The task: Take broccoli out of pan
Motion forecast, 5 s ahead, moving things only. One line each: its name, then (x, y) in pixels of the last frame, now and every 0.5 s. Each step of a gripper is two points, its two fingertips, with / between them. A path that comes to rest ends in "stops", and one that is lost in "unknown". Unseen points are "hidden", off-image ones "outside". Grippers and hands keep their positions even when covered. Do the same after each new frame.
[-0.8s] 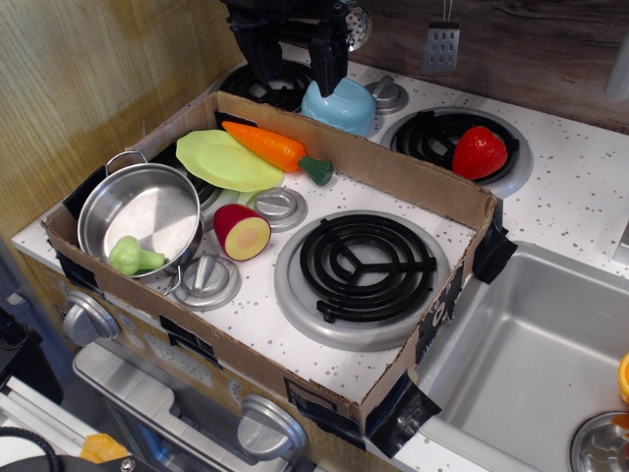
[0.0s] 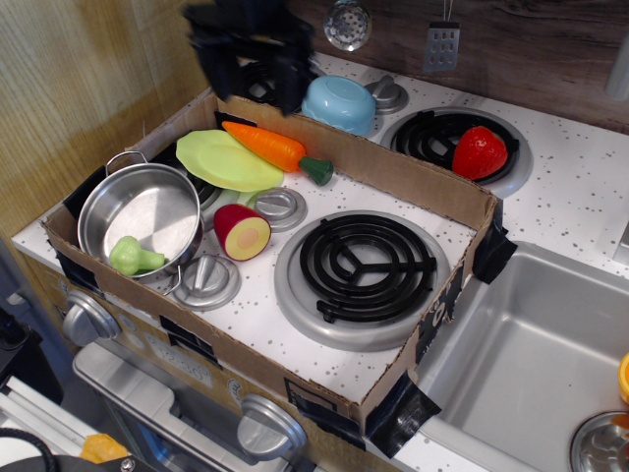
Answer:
green toy broccoli: (134, 257) (134, 257) (134, 257) (134, 257) (134, 257) (134, 257) (134, 257) (134, 257) (131, 257) (128, 210) (191, 164)
black robot gripper: (223, 98)/(289, 113) (135, 141)/(211, 156) (109, 181)/(189, 192) (105, 195)/(184, 202) (94, 211)/(169, 216) (85, 234)/(159, 237) (92, 250)/(165, 251) (100, 259)/(171, 258) (101, 260)/(165, 262) (98, 211)/(160, 219) (161, 167)/(226, 175)

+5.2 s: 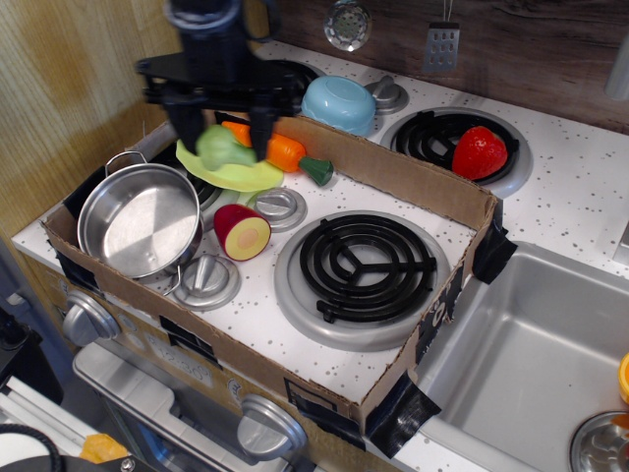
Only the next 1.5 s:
green toy broccoli: (223, 148) (276, 181) (312, 240) (324, 232)
black robot gripper: (193, 152)/(259, 160) (244, 186)/(313, 190) (282, 248)/(346, 247) (292, 240)/(365, 234)

